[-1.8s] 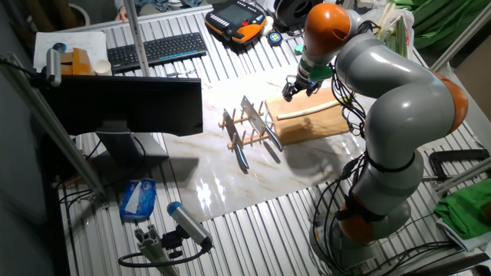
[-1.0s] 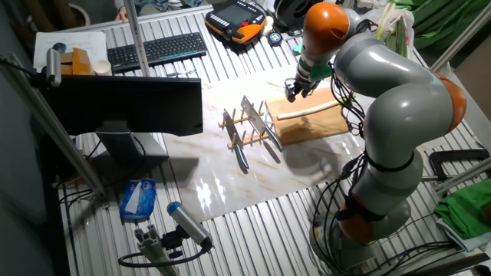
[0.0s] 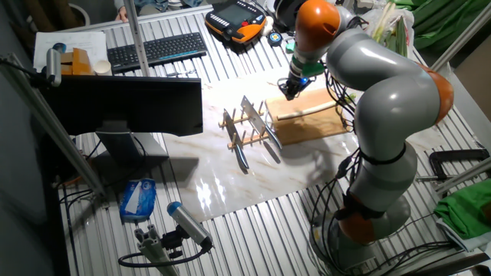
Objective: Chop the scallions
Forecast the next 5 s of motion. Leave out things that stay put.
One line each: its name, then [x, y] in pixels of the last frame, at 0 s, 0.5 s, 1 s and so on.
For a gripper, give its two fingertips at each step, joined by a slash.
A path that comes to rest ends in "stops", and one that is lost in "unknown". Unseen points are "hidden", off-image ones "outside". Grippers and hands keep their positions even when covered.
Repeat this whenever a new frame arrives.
robot gripper: [289, 100]/[289, 94] [282, 101]/[282, 95] [276, 105]/[276, 99] [268, 113]/[270, 107] [263, 115]/[267, 110] [260, 114]/[266, 109] [258, 114]/[264, 110] [256, 114]/[262, 111] [255, 116]/[262, 113] stops

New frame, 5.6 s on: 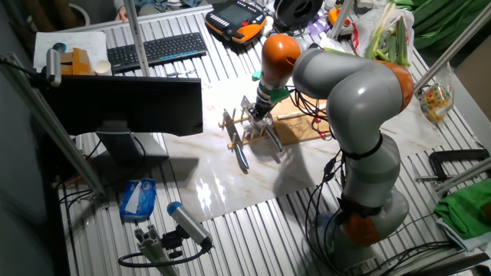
steel cleaver: [259, 121] [260, 121] [260, 121] [261, 120] [263, 118] [266, 113] [267, 112] [269, 112] [277, 110] [283, 108] [287, 109]
robot gripper: [255, 120]/[261, 117] [256, 119]/[259, 117] [256, 118]/[259, 117] [257, 117]/[260, 116] [258, 116]/[261, 115] [262, 111]/[264, 109] [263, 109]/[266, 107] [265, 109]/[267, 107] [273, 106]/[275, 104] [279, 105]/[281, 104] [284, 106]/[286, 105]

